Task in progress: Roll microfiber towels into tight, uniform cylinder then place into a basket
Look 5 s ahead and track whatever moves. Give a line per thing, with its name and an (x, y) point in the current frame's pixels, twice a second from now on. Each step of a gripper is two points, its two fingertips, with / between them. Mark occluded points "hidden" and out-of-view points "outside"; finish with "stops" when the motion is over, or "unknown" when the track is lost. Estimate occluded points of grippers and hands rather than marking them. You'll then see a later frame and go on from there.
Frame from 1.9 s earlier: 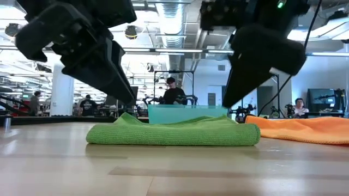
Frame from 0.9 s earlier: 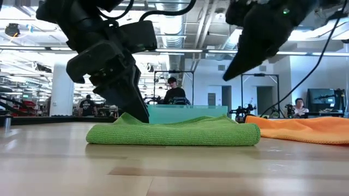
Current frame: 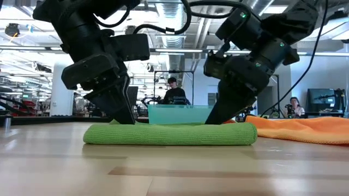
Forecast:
green microfiber towel: (170, 133) (166, 133) (165, 132) (165, 132) (165, 132) (166, 132) (167, 132) (168, 130) (167, 127) (157, 123) (133, 131)
robot's left gripper: (134, 123)/(133, 127) (128, 118)/(126, 122) (100, 72)/(89, 75) (105, 75)/(90, 83) (102, 70)/(87, 78) (107, 124)/(94, 137) (113, 129)/(102, 140) (103, 142)/(98, 146) (77, 137)/(76, 137) (5, 142)/(2, 142) outside
robot's right gripper: (204, 127)/(204, 129) (203, 111)/(204, 114) (231, 22)/(226, 29) (233, 30)/(226, 35) (233, 38)/(216, 41) (223, 126)/(208, 109) (235, 145)/(224, 129) (230, 146)/(226, 140) (242, 148)/(241, 147) (267, 123)/(267, 123) (254, 120)/(254, 120)

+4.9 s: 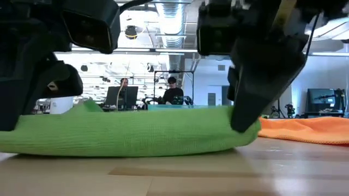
green microfiber towel: (131, 131) (140, 134) (144, 136) (142, 134) (142, 134) (143, 134) (155, 134) (164, 135) (164, 134) stops
robot's left gripper: outside outside outside (21, 89)/(15, 88) (27, 131)/(21, 131) (54, 132)/(50, 133) (84, 122)/(82, 122) (93, 133)/(92, 133) (89, 139)/(88, 140) stops
robot's right gripper: (246, 134)/(246, 134) (293, 136)/(292, 136) (255, 143)/(255, 144) (250, 141)/(250, 142) (250, 141)/(250, 141) (251, 141)/(251, 142) (252, 141)/(252, 142) (247, 142)/(247, 142) (245, 134)/(250, 147) (257, 99)/(258, 113) (213, 63)/(213, 84)

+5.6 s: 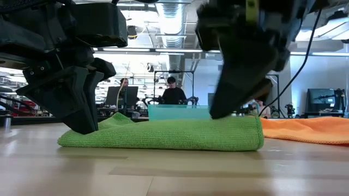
robot's left gripper: (87, 141)/(86, 142) (88, 141)/(87, 141) (89, 141)/(88, 141) (88, 141)/(87, 141) (89, 141)/(88, 141) (96, 137)/(85, 143) (104, 67)/(92, 69) (137, 101)/(128, 102) (123, 136)/(115, 139) (117, 141)/(109, 145) (113, 144)/(106, 147)
robot's right gripper: (214, 117)/(216, 121) (233, 133)/(235, 134) (217, 37)/(217, 38) (204, 126)/(205, 127) (219, 141)/(220, 141) (219, 142)/(219, 142) (220, 143)/(221, 143) (220, 143)/(221, 144) (220, 143)/(220, 144) (219, 142)/(223, 145) (227, 48)/(225, 63)

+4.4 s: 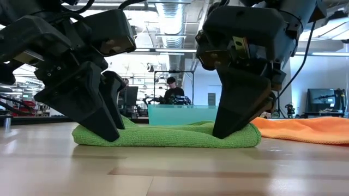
green microfiber towel: (166, 134) (165, 131) (164, 130) (162, 131) (158, 133) (156, 133) (154, 131) (159, 133) (157, 124) (139, 117) (115, 117)
robot's left gripper: (118, 141)/(109, 144) (114, 144)/(106, 146) (111, 145)/(102, 149) (107, 148)/(98, 152) (106, 149)/(96, 153) (105, 138)/(92, 144) (99, 131)/(84, 140) (87, 151)/(81, 155) outside outside outside
robot's right gripper: (221, 143)/(224, 145) (226, 71)/(226, 86) (258, 53)/(243, 59) (243, 131)/(222, 113) (235, 160)/(221, 144) (226, 158)/(222, 152) (224, 157)/(223, 155) (231, 162)/(230, 162) (315, 117)/(309, 120) (262, 98)/(259, 103) (213, 97)/(213, 99)

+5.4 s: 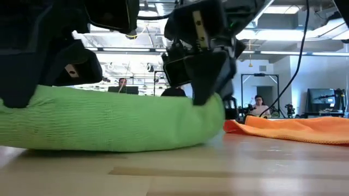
green microfiber towel: (102, 119) (97, 126) (113, 129) (110, 114) (111, 113) (107, 118) (108, 120) (111, 127) (114, 131) (116, 127) (118, 125)
robot's left gripper: outside (14, 119)/(10, 118) (33, 128)/(30, 128) (31, 81)/(28, 81) (36, 75)/(25, 73) (55, 65)/(30, 60) (72, 97)/(56, 97) (55, 136)/(45, 139) (49, 142)/(39, 146) stops
robot's right gripper: (197, 109)/(198, 110) (192, 133)/(193, 134) (192, 137)/(192, 138) (188, 137)/(189, 138) (190, 137)/(190, 138) (190, 135)/(191, 137) (190, 135)/(191, 136) (190, 134)/(192, 137) (190, 131)/(199, 147) (201, 119)/(211, 136) (209, 62)/(210, 79)

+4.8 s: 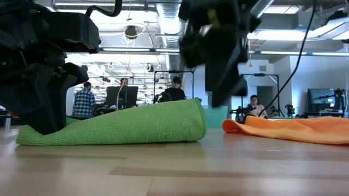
green microfiber towel: (118, 125) (118, 125) (118, 125) (116, 127) (112, 131) (112, 131) (117, 130) (117, 126) (118, 131) stops
robot's left gripper: (47, 144)/(37, 147) (47, 143)/(37, 147) (47, 143)/(37, 147) (48, 143)/(39, 146) (49, 143)/(39, 146) (50, 142)/(40, 146) (53, 118)/(44, 119) (97, 91)/(93, 89) (85, 133)/(82, 135) (75, 146)/(71, 150) (77, 147)/(73, 150)
robot's right gripper: (209, 91)/(215, 107) (172, 21)/(170, 41) (158, 85)/(158, 86) (167, 115)/(167, 115) (164, 125)/(164, 125) (172, 129)/(172, 130) (178, 136)/(178, 136) (176, 135)/(176, 135) (176, 135)/(176, 135) (175, 135)/(176, 136) (173, 132)/(179, 137)

